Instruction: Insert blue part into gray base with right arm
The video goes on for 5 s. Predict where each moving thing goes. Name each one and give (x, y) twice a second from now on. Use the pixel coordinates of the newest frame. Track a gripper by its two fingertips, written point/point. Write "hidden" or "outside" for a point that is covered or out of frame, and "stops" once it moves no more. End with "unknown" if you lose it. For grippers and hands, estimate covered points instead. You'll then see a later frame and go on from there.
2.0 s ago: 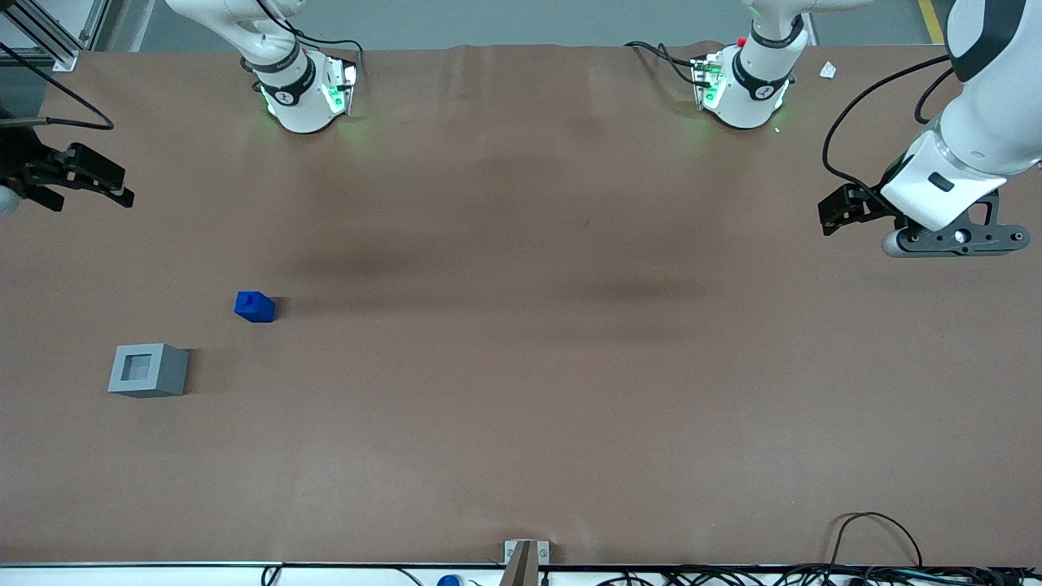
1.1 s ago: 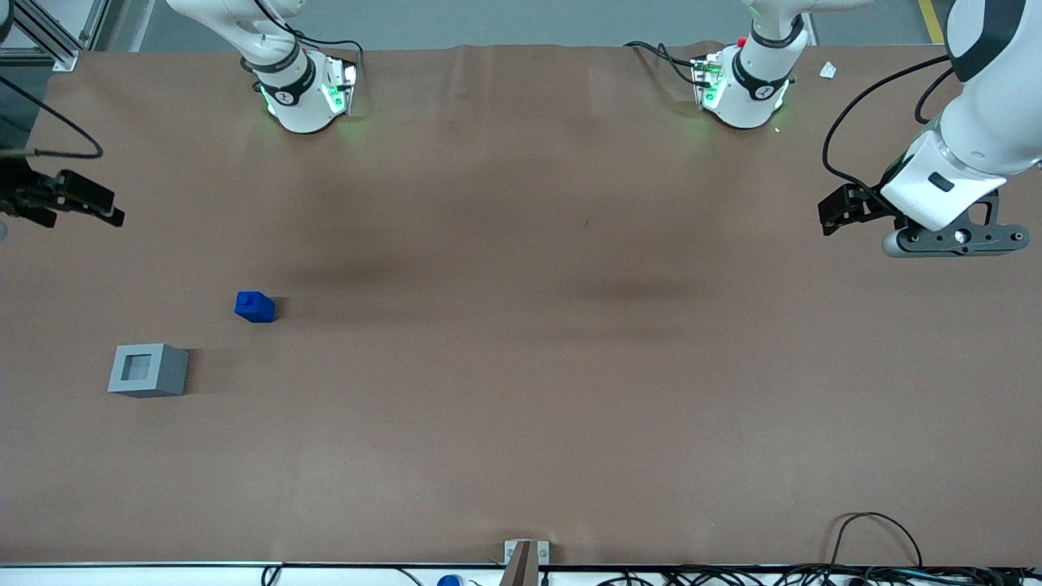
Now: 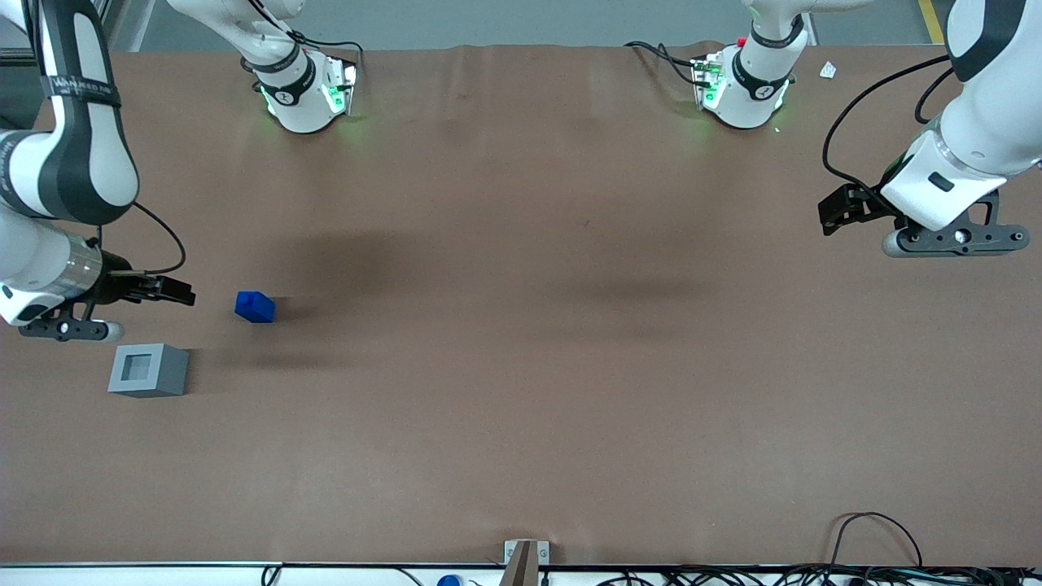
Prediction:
blue part: (254, 306) (254, 306) (254, 306) (254, 306) (254, 306) (254, 306) (254, 306) (255, 307) (255, 307) (244, 311) (227, 315)
gripper: (142, 298)/(190, 299) (168, 314)/(214, 317) (176, 308)/(221, 310) (185, 299)/(229, 301) (180, 303)/(225, 296) (181, 295)/(222, 286) (192, 298)/(229, 294) (212, 305)/(248, 305) (225, 305)/(261, 303) (230, 305)/(264, 303) (238, 306)/(259, 305)

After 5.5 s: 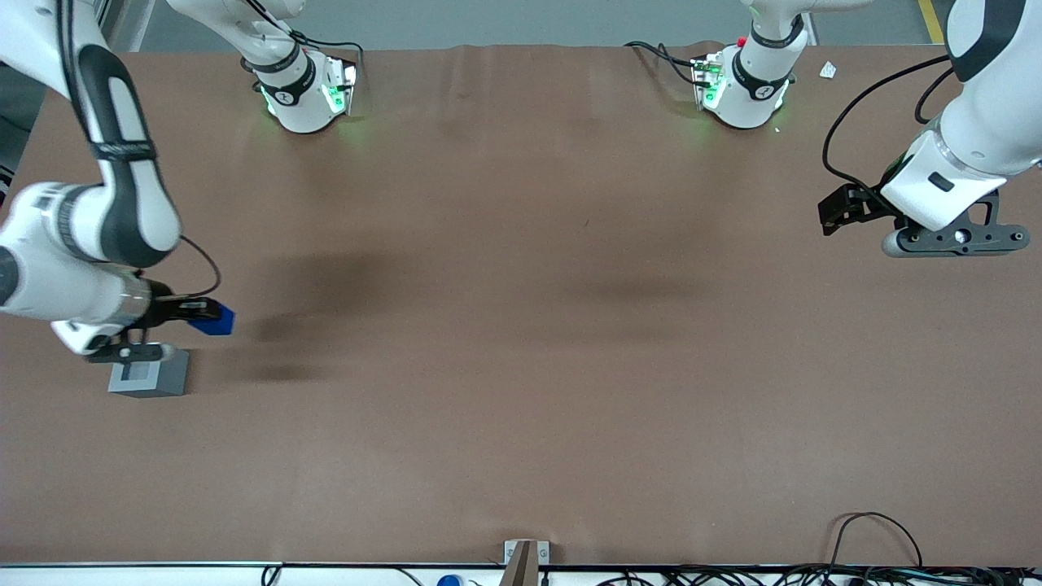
blue part: (210, 319) (131, 340) (104, 376) (100, 382) (103, 386) (105, 382) (110, 377) (119, 373) (117, 373) (120, 370) (124, 366)
gripper: (198, 315)/(222, 314) (112, 336)/(139, 336) (84, 373)/(111, 376) (72, 380)/(99, 382) (84, 383)/(109, 384) (89, 382)/(115, 382) (90, 375)/(115, 375) (99, 371)/(123, 371) stops

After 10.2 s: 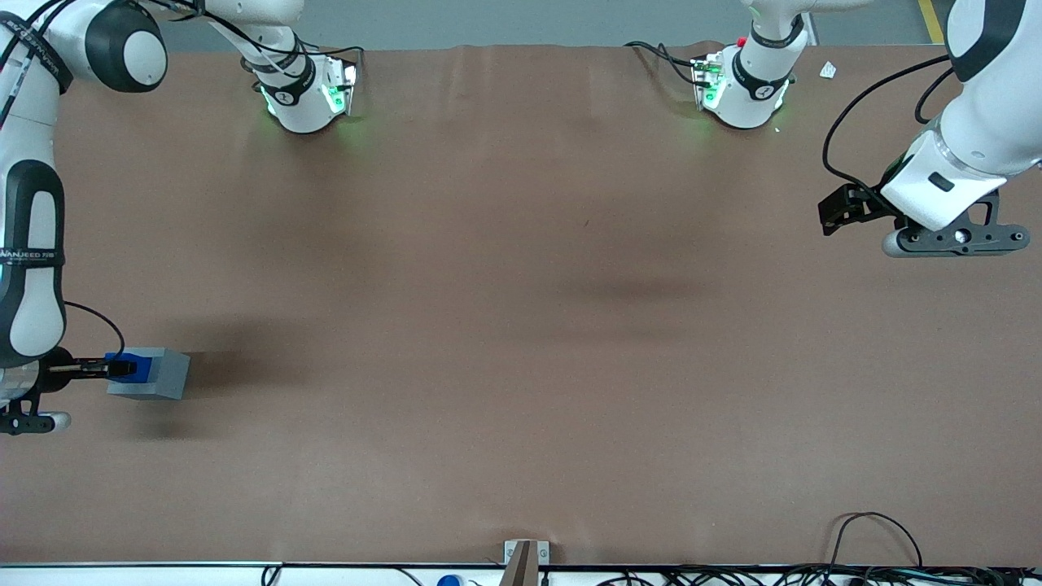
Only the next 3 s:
gripper: (110, 368)/(134, 368) (96, 369)/(140, 368) (99, 351)/(146, 353) (92, 316)/(143, 321) (83, 244)/(143, 245) (51, 182)/(118, 181) (34, 169)/(104, 168)

